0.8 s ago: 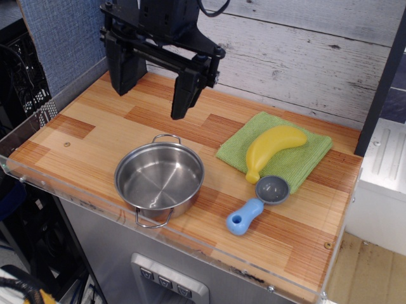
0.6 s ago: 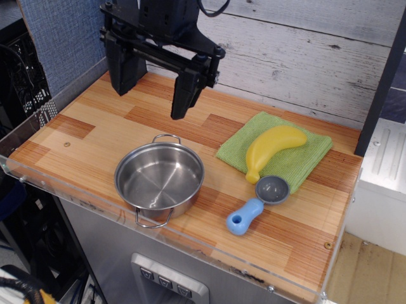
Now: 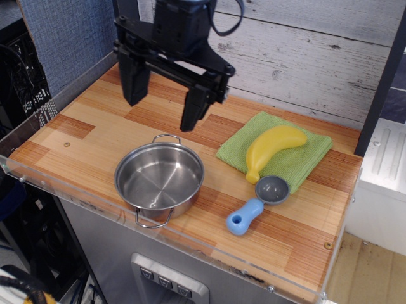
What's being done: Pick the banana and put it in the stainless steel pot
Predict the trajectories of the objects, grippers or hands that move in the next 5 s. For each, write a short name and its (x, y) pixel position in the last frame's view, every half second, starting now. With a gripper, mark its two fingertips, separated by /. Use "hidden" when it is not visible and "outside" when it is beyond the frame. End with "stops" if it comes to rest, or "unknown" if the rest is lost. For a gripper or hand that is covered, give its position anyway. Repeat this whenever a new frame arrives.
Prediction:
yellow toy banana: (270, 146) (270, 146) (270, 146) (270, 146) (270, 146) (271, 147) (271, 138) (273, 120) (228, 116) (162, 132) (150, 155)
black robot gripper: (133, 105)/(186, 131) (190, 101)/(240, 125) (205, 125)/(251, 147) (220, 149)/(262, 170) (227, 150)/(268, 170) (242, 157)/(271, 172) (245, 153)/(271, 166) (247, 136)/(275, 147) (200, 131)/(230, 145) (135, 144)/(164, 160) (123, 166)/(151, 183)

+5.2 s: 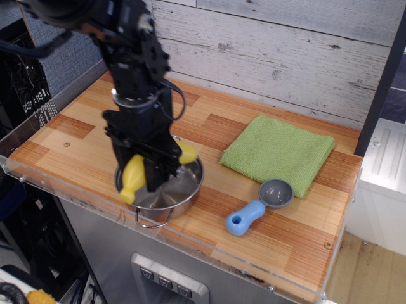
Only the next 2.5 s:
yellow toy banana: (151, 164) (155, 180) stops
black robot gripper: (124, 175)/(152, 191) (137, 137)/(174, 158) (128, 79)/(174, 102) (116, 55)/(165, 79) (113, 56)/(163, 79) (110, 56)/(160, 79)

